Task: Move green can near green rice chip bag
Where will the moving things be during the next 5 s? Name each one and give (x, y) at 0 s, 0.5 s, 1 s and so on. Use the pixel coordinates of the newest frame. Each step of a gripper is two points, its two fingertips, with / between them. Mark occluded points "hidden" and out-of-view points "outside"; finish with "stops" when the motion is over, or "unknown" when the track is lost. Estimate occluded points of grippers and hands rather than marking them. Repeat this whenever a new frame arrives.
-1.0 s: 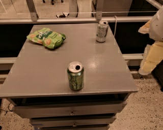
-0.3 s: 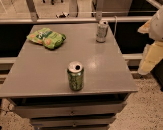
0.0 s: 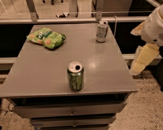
green can: (76, 76) (76, 76) (76, 76) (76, 76) (76, 76) (76, 75) (76, 74) (83, 60) (86, 56) (79, 51) (72, 43)
robot gripper: (132, 74)/(131, 33) (116, 75)/(118, 39) (104, 79)/(107, 46) (91, 86)/(95, 50) (79, 91)/(84, 54) (71, 88)/(77, 61) (69, 80)/(74, 64) (77, 67)/(82, 51) (79, 63)/(85, 47) (74, 58)/(79, 42) (66, 49)/(71, 35)

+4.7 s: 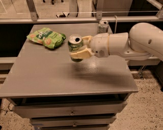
green can: (76, 48) (70, 40) (69, 35) (70, 31) (70, 31) (71, 32) stops
robot gripper: (70, 55)/(75, 40) (64, 46)/(69, 33) (63, 39)/(68, 29) (65, 35)/(70, 25) (64, 35)/(69, 26) (65, 35)/(70, 27) (66, 35)/(71, 27) (66, 39)/(72, 28) (68, 42)/(79, 28) (73, 45)/(89, 28) (81, 48)/(96, 30)

